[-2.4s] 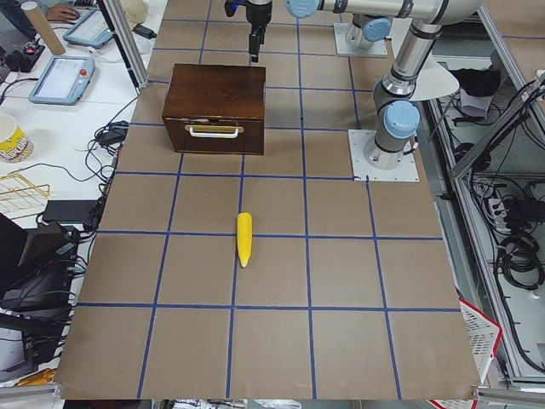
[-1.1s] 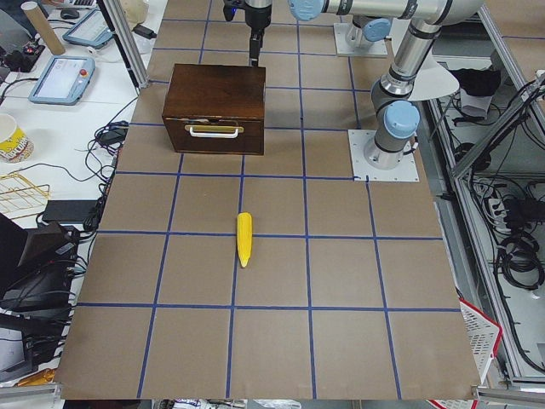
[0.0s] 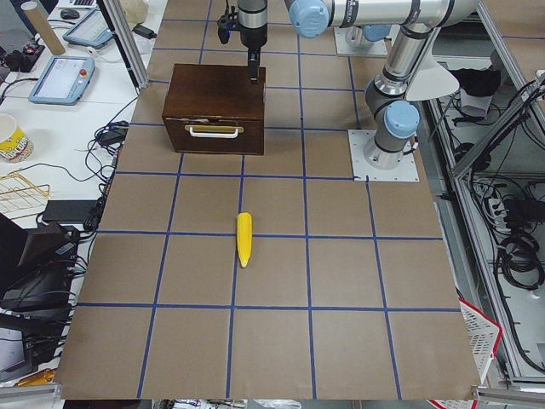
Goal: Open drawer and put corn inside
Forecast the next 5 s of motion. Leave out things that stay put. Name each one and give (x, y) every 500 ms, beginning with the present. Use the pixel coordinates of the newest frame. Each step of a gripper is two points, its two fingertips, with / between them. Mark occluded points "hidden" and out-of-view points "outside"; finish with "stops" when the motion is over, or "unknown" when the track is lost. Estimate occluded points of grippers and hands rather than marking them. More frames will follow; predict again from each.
robot's left gripper: (254, 84)/(256, 65) (243, 106)/(245, 85) (220, 134)/(224, 110) (209, 152)/(213, 128) (210, 155)/(212, 131) (212, 157)/(214, 134) (212, 157)/(214, 134) (212, 159)/(214, 136) (211, 160)/(213, 137) (209, 163)/(212, 140) (209, 168)/(211, 145)

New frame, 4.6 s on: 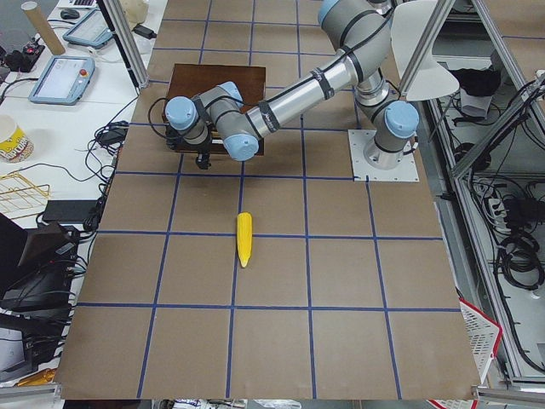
wooden drawer with white handle: (214, 130) (214, 134) (213, 137) (213, 140) stops
robot's left gripper: (209, 164)/(212, 141) (209, 169)/(211, 147) (209, 176)/(211, 153) (210, 183)/(211, 159) (211, 187)/(212, 163) (212, 189)/(212, 165) (208, 186)/(209, 162) (209, 190)/(217, 166) (219, 203)/(237, 183) (219, 220)/(244, 209) (227, 225)/(253, 221)

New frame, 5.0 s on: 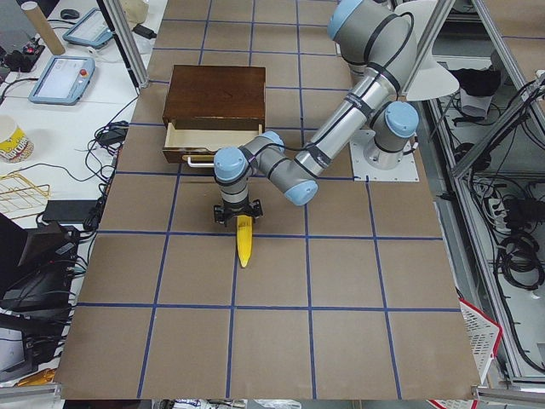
yellow corn cob: (244, 239) (244, 239) (244, 239) (244, 239) (241, 239) (237, 234) (231, 210) (223, 173) (215, 139) (215, 136) (215, 134)
robot's left gripper: (227, 225)/(253, 221) (232, 229)/(257, 227) (233, 232)/(258, 229) (233, 233)/(255, 232) (236, 234)/(247, 233) (230, 229)/(241, 227) (223, 209)/(230, 204) (213, 176)/(217, 170) (208, 142)/(210, 135) stops

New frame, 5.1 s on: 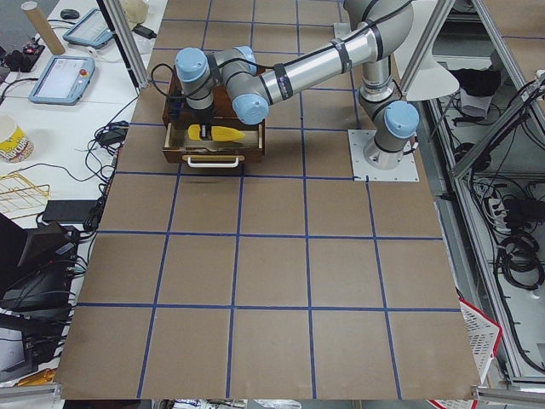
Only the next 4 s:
yellow corn cob: (215, 133) (212, 138) (210, 143) stops
robot's left gripper: (210, 140)/(210, 133) (210, 142)/(211, 130) (211, 141)/(213, 119) (217, 111)/(219, 90) (239, 67)/(245, 50) (261, 62)/(266, 45) (260, 63)/(265, 45) (253, 62)/(257, 44) (250, 63)/(254, 45)

